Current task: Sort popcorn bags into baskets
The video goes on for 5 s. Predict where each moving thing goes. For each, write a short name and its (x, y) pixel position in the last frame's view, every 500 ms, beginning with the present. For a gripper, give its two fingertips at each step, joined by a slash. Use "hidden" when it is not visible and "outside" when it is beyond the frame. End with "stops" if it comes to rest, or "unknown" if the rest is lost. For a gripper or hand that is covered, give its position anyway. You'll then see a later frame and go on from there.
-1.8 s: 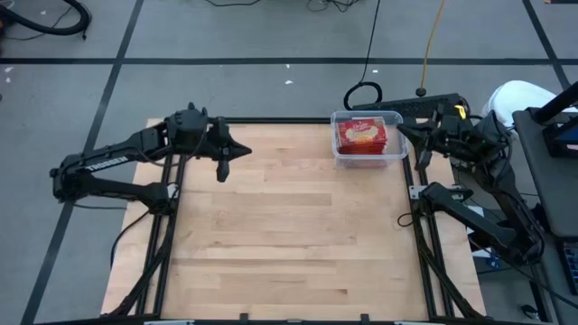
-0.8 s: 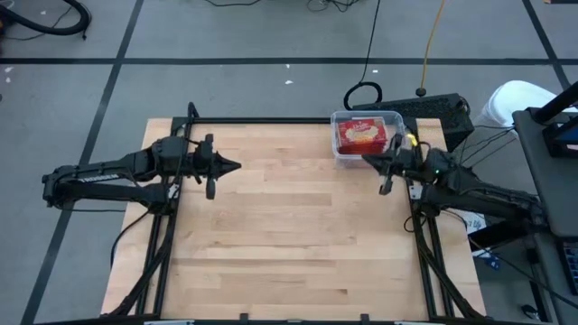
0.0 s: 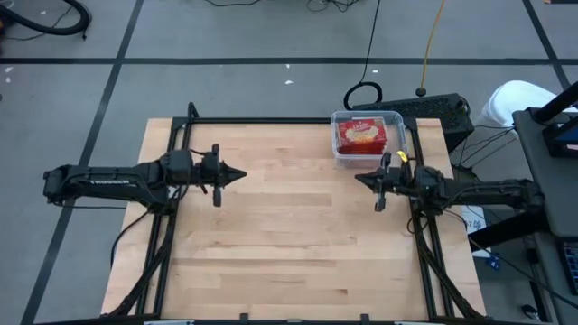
robot's left gripper: (247, 174)/(247, 174) (243, 179)/(243, 179) (238, 183)/(238, 183) (233, 179)/(233, 179) (229, 180)/(229, 180) (226, 178)/(226, 178) (227, 181)/(227, 181) stops
robot's right gripper: (354, 175)/(354, 175) (354, 187)/(354, 187) (354, 188)/(354, 188) (357, 183)/(357, 183) (361, 183)/(361, 183) stops

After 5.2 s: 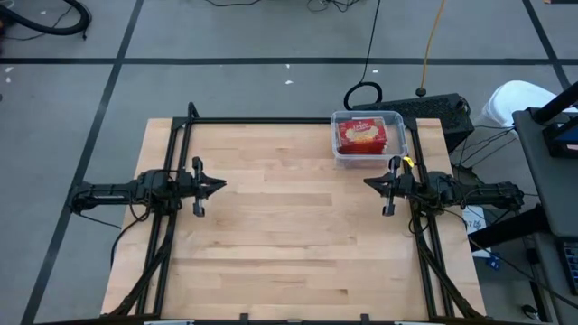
robot's right gripper: (363, 182)/(363, 182) (362, 185)/(362, 185) (362, 198)/(362, 198) stops

